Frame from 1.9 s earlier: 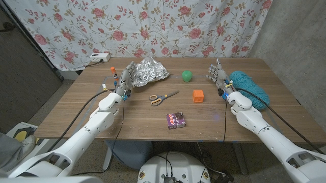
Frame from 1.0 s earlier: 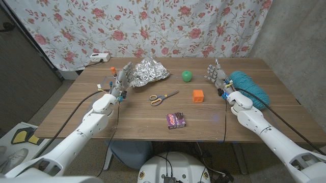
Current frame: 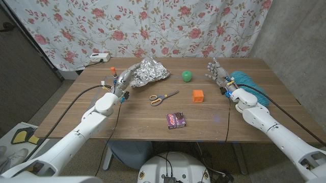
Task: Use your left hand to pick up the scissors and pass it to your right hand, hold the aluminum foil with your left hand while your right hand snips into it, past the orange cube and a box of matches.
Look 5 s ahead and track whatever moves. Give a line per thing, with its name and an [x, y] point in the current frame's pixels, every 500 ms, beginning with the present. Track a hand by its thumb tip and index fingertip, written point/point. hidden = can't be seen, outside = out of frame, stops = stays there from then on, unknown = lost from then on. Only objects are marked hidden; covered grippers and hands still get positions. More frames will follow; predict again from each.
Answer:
left robot hand: [140, 64]/[139, 65] [145, 66]/[142, 62] [149, 68]/[145, 62] [153, 70]/[149, 62] [155, 74]/[151, 63] [156, 77]/[152, 63] [157, 78]/[153, 62] [159, 79]/[155, 63] [161, 80]/[155, 63] [161, 81]/[156, 63] [160, 83]/[157, 65]

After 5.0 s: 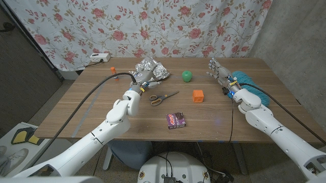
left robot hand: [160, 83]/[157, 65] [160, 85]/[157, 66] [161, 86]/[158, 68] [163, 88]/[161, 70] [164, 90]/[162, 71] [165, 92]/[163, 73] [166, 93]/[164, 75] [166, 95]/[165, 77] [166, 97]/[165, 79] [166, 98]/[166, 80] [166, 99]/[166, 82]

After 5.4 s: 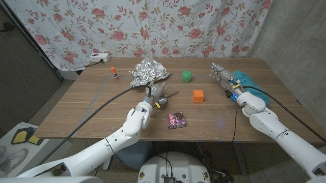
grey and yellow scissors: [162, 98] [162, 98] [162, 98] [162, 98] [162, 98] [162, 98] [162, 97] [162, 95] [161, 92] [161, 87] [162, 83]
left robot hand: [166, 100]/[166, 83] [166, 100]/[166, 83] [166, 100]/[166, 83] [166, 100]/[166, 83] [166, 100]/[166, 84] [165, 100]/[166, 83] [165, 99]/[165, 82] [164, 97]/[164, 79] [163, 94]/[162, 76] [163, 90]/[162, 72] [163, 85]/[162, 67]

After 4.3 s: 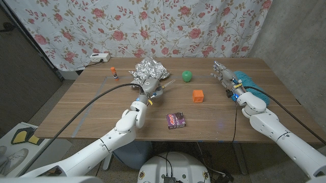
grey and yellow scissors: [160, 89] [161, 85] [163, 80] [166, 75] [168, 73] [169, 70] [171, 66] [172, 63] [174, 59] [176, 57] [176, 54]
left robot hand: [162, 91]/[162, 73] [163, 87]/[162, 69] [164, 82]/[163, 64] [167, 76]/[165, 59] [168, 74]/[166, 57] [169, 72]/[166, 54] [171, 68]/[166, 52] [172, 65]/[166, 49] [174, 62]/[168, 46] [175, 61]/[169, 43] [175, 58]/[169, 42]

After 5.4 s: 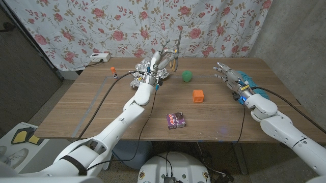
grey and yellow scissors: [177, 52] [178, 51] [178, 50] [179, 49] [179, 49] [180, 50] [182, 50] [183, 51] [184, 51] stops
left robot hand: [175, 56]/[169, 41] [176, 55]/[170, 41] [177, 54]/[171, 40] [177, 53]/[172, 39] [178, 53]/[172, 39] [179, 54]/[174, 40] [181, 54]/[177, 40] [182, 54]/[178, 40] [182, 55]/[179, 41] [183, 55]/[181, 41] [185, 56]/[183, 42]
right robot hand: [218, 63]/[213, 68] [216, 63]/[212, 68] [212, 63]/[208, 68] [210, 62]/[206, 67] [207, 62]/[203, 67] [203, 63]/[201, 67] [199, 64]/[200, 68] [197, 65]/[200, 69] [195, 66]/[199, 69] [194, 66]/[198, 70] [192, 67]/[196, 71]

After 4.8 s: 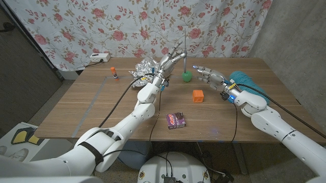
grey and yellow scissors: [185, 52] [186, 53] [188, 55] [189, 55] [191, 56] [191, 57] [192, 57] [193, 58] [194, 59] stops
left robot hand: [184, 55]/[182, 42] [186, 56]/[184, 43] [187, 57]/[186, 44] [188, 58]/[186, 45] [190, 58]/[188, 45] [190, 58]/[189, 45] [191, 59]/[190, 46] [192, 59]/[191, 47] [193, 60]/[192, 48] stops
right robot hand: [193, 67]/[197, 71] [191, 68]/[195, 72] [190, 68]/[193, 72] [189, 68]/[191, 72] [187, 67]/[190, 72] [187, 67]/[190, 72] [186, 67]/[190, 73] [185, 68]/[190, 73] [185, 69]/[190, 73] stops

